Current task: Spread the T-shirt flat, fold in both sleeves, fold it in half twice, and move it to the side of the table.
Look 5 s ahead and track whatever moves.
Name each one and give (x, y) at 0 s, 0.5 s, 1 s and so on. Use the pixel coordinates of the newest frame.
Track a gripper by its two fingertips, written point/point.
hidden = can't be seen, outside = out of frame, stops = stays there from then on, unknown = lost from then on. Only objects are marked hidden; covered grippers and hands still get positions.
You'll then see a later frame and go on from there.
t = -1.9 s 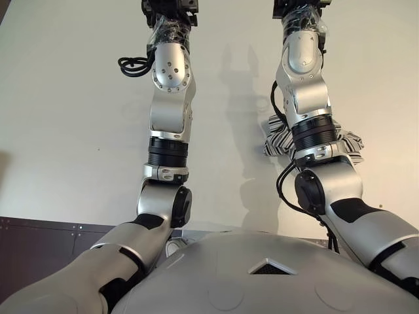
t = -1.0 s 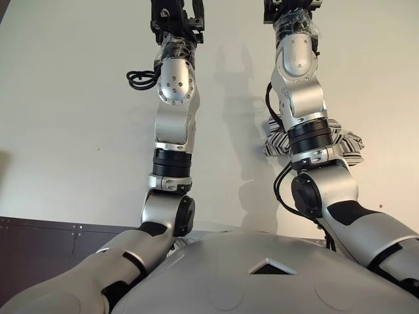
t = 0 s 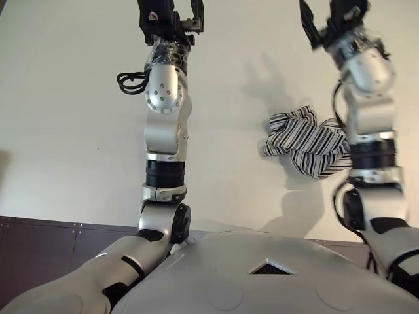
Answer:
black and white striped T-shirt: (312, 140) (305, 150) (298, 160) (262, 143) (227, 125) (226, 129) (231, 131) (246, 136) (268, 139) (278, 138) (266, 148)
left gripper: outside outside (214, 120)/(238, 138) (204, 122)/(227, 140) (187, 128)/(207, 148) (161, 129)/(180, 153) (147, 127)/(167, 149) (163, 140)/(183, 162) (170, 152)/(192, 173) stops
right gripper: (301, 0)/(334, 0) (305, 66)/(326, 56) (310, 132)/(319, 113) (275, 130)/(286, 107) (256, 121)/(269, 97) (294, 130)/(306, 108) (297, 111)/(314, 88) (297, 146)/(310, 119) (339, 166)/(354, 147) (358, 156)/(375, 139) (392, 154)/(409, 135)

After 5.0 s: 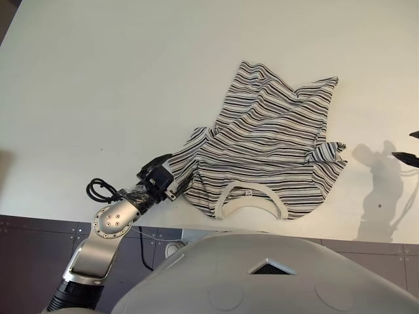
black and white striped T-shirt: (266, 148) (250, 142) (246, 139) (253, 143) (253, 149) (256, 148) (258, 146) (256, 145) (254, 141) (253, 139) (244, 131)
left gripper: (172, 154)/(194, 175) (186, 146)/(204, 169) (191, 143)/(206, 167) (184, 148)/(199, 172) (184, 154)/(200, 177) (189, 150)/(205, 173) (193, 146)/(209, 169) (189, 139)/(207, 161) (163, 91)/(189, 110) (176, 78)/(200, 94) (178, 74)/(197, 88)
right gripper: (392, 154)/(409, 135) (299, 119)/(315, 101) (275, 88)/(293, 68) (329, 102)/(350, 79) (338, 155)/(350, 131) (294, 115)/(308, 96) (259, 84)/(274, 68) (256, 90)/(270, 75) (283, 84)/(302, 70) (290, 73)/(310, 62) (288, 71)/(303, 60)

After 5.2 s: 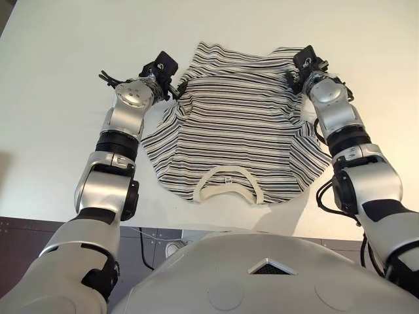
black and white striped T-shirt: (238, 126) (237, 124) (244, 123) (246, 120) (245, 120) (245, 120) (247, 121) (255, 122) stops
left gripper: (168, 69)/(187, 82) (161, 56)/(191, 63) (175, 88)/(204, 96) (180, 107)/(205, 117) (180, 128)/(203, 142) (170, 124)/(198, 139) (124, 116)/(157, 123) (126, 134)/(147, 149) (157, 127)/(159, 152) (167, 124)/(167, 147) (175, 125)/(174, 141)
right gripper: (287, 73)/(300, 62) (280, 64)/(295, 52) (292, 67)/(309, 56) (275, 90)/(290, 75) (305, 94)/(324, 72) (335, 147)/(350, 126) (322, 157)/(334, 135) (321, 131)/(338, 110) (305, 93)/(328, 75) (304, 93)/(327, 77) (318, 99)/(342, 85)

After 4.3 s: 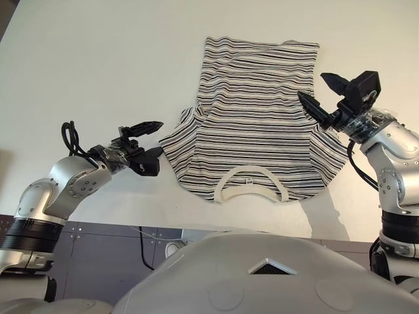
left gripper: (164, 123)/(164, 149) (172, 124)/(171, 144) (180, 126)/(179, 138) (195, 126)/(192, 134) (223, 137)/(219, 145) (195, 131)/(204, 148) (197, 116)/(208, 135) (197, 106)/(208, 125) (198, 105)/(209, 123) (171, 97)/(189, 111) (110, 73)/(141, 80)
right gripper: (298, 91)/(321, 74) (312, 97)/(336, 82) (327, 103)/(351, 90) (338, 105)/(363, 93) (332, 113)/(354, 102) (336, 111)/(358, 101) (355, 140)/(367, 120) (355, 165)/(356, 142) (345, 166)/(342, 146) (343, 156)/(339, 143) (334, 148)/(330, 140)

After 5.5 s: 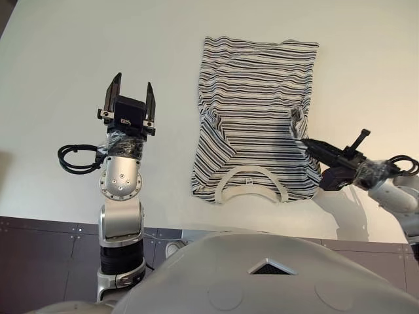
black and white striped T-shirt: (256, 120) (256, 120) (255, 120) (255, 120) (255, 120) (255, 120) (255, 120) (253, 129) (252, 129) (254, 100) (254, 94)
left gripper: (120, 72)/(149, 82) (153, 132)/(172, 154) (196, 153)/(195, 185) (199, 153)/(198, 186) (201, 154)/(199, 186) (202, 158)/(199, 186) (204, 170)/(200, 186) (203, 191)/(199, 198) (192, 164)/(191, 169) (176, 65)/(180, 72) (172, 54)/(183, 61)
right gripper: (304, 148)/(301, 139) (323, 141)/(334, 123) (312, 190)/(305, 170) (315, 186)/(308, 169) (314, 185)/(305, 170) (308, 188)/(299, 175) (305, 186)/(299, 178) (308, 194)/(305, 189) (319, 163)/(318, 157) (321, 70)/(325, 61) (305, 51)/(318, 39)

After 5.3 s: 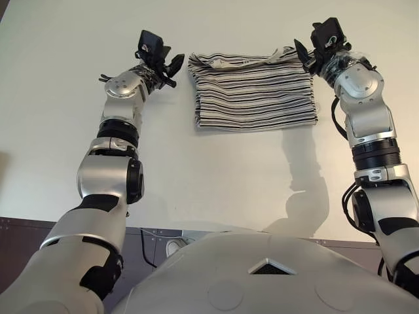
black and white striped T-shirt: (254, 90) (268, 89) (259, 118) (233, 160) (235, 153) (237, 140) (239, 127) (240, 129) (241, 132) (242, 134) (249, 122)
left gripper: (170, 47)/(185, 54) (193, 73)/(210, 81) (183, 85)/(203, 91) (137, 68)/(161, 69) (131, 68)/(153, 69) (152, 111)/(168, 123) (173, 155)/(183, 177) (183, 161)/(189, 178) (194, 168)/(195, 180) (204, 174)/(201, 181) (201, 126)/(202, 135)
right gripper: (295, 39)/(314, 25) (309, 59)/(325, 41) (289, 123)/(296, 103) (244, 179)/(245, 158) (250, 148)/(256, 128) (273, 159)/(278, 139) (297, 171)/(299, 149) (289, 178)/(289, 162) (281, 186)/(280, 174) (273, 193)/(270, 186) (292, 136)/(295, 128)

